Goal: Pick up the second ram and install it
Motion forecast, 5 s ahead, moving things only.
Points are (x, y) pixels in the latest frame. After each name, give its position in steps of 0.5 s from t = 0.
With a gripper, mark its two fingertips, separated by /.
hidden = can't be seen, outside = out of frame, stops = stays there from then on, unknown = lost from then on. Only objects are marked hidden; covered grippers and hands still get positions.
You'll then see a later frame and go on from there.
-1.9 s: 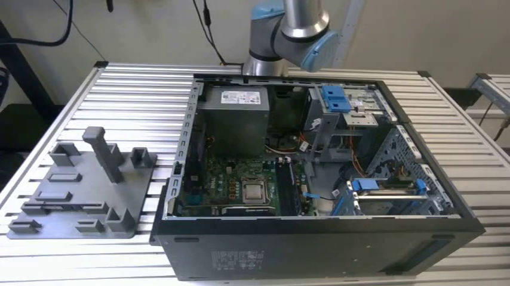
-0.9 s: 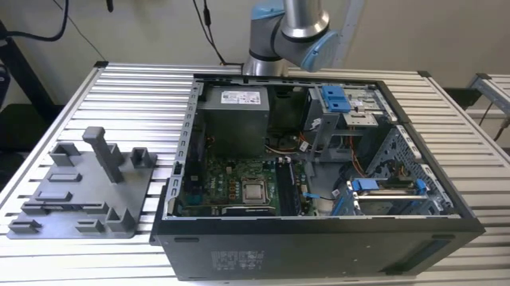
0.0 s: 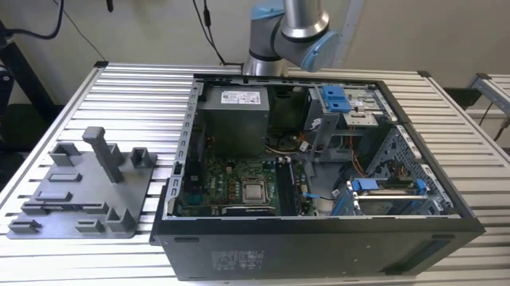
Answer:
gripper: outside (1, 148)/(1, 148) (3, 149)/(3, 149) (4, 150)/(3, 150) stops

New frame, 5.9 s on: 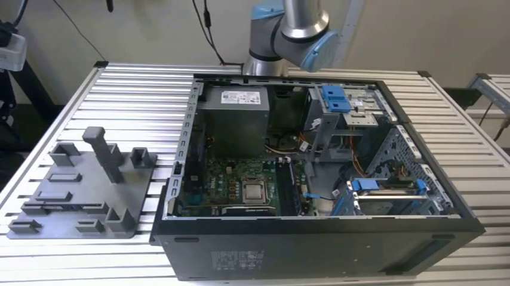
gripper: (12, 145)/outside (14, 144)/outside (17, 147)/(1, 165) (21, 151)/(6, 169) (22, 152)/(7, 170) (23, 153)/(8, 171) (25, 155)/(10, 173) (27, 157)/(12, 175) (30, 161)/(17, 178) (33, 164)/(20, 182) (37, 168)/(25, 185)

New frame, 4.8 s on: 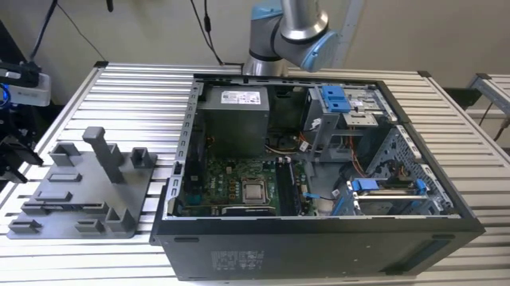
gripper: (35, 166)/(23, 184) (40, 170)/(27, 187) (44, 173)/(32, 190) (47, 176)/(36, 193) (50, 179)/(39, 196) (53, 182)/(42, 199) (56, 185)/(46, 202) (58, 188)/(49, 204) (61, 190)/(53, 207) (64, 192)/(56, 209) (66, 194)/(59, 211)

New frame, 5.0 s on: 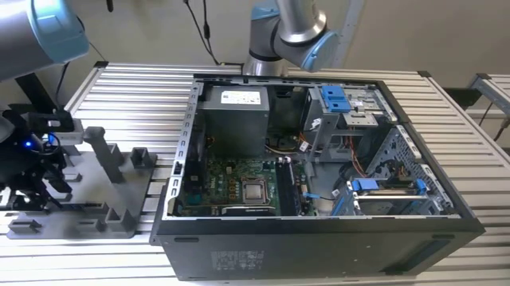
gripper: (66, 194)/(59, 211) (67, 197)/(60, 213) (69, 200)/(62, 216) (69, 201)/(62, 217) (70, 201)/(63, 217) (70, 201)/(63, 217) (69, 202)/(63, 216) (68, 206)/(66, 212) stops

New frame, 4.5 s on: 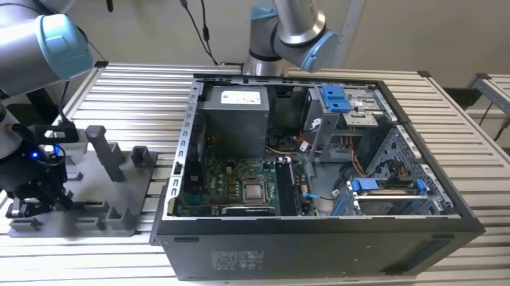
black RAM stick: (65, 206) (64, 205) (63, 205) (63, 204) (62, 202) (61, 201) (60, 199) (58, 196) (57, 194) stops
gripper: (67, 208)/(66, 210) (67, 208)/(66, 210) (67, 208)/(67, 210) (66, 207)/(65, 209) (65, 205)/(64, 207) (63, 204)/(62, 206) (62, 202)/(61, 204) (60, 200)/(59, 202) (58, 198)/(57, 200) stops

